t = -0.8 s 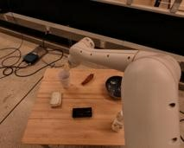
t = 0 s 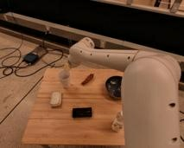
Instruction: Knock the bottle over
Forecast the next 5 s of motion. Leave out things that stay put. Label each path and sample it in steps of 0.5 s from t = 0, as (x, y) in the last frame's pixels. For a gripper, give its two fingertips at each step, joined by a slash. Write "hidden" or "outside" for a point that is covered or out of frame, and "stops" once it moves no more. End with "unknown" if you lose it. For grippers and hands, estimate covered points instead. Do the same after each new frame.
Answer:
robot's right gripper: (65, 71)/(75, 64) (65, 71)/(75, 64) (65, 72)/(75, 64) (69, 72)/(80, 64) (81, 77)/(93, 69) (91, 84)/(104, 78) (101, 93)/(116, 88) (109, 99)/(125, 94) (115, 103)/(131, 100) (115, 109)/(132, 107) (112, 114)/(129, 110)

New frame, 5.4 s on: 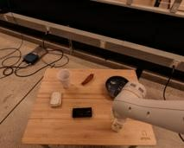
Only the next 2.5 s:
white labeled plastic bottle: (119, 122) (118, 121) (117, 121) (116, 118) (115, 116) (115, 113)
robot's right gripper: (110, 116)/(127, 112) (112, 120)/(130, 116) (106, 121)/(123, 116) (103, 103)/(118, 96) (103, 80)/(118, 72) (99, 75)/(113, 67)

